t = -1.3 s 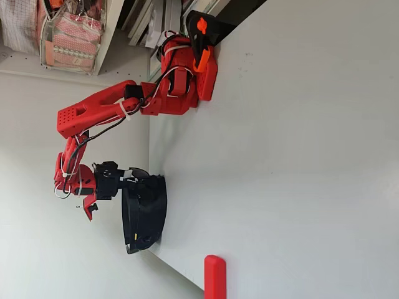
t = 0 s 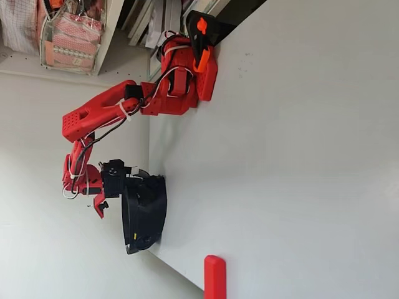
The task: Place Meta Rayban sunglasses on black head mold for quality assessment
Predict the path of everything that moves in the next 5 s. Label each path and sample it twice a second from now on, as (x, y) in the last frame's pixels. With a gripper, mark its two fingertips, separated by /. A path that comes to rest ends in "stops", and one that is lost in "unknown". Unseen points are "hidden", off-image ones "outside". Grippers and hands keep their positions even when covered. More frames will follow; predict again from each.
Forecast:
black robot gripper: (144, 182)/(138, 171) (132, 180)/(127, 170) (121, 179)/(116, 169) (109, 177)/(105, 169) (110, 168)/(96, 178) (114, 160)/(90, 186) (133, 160)/(102, 181) (149, 165)/(129, 180) (165, 169)/(156, 178) (175, 168)/(170, 174) (183, 158)/(179, 164)

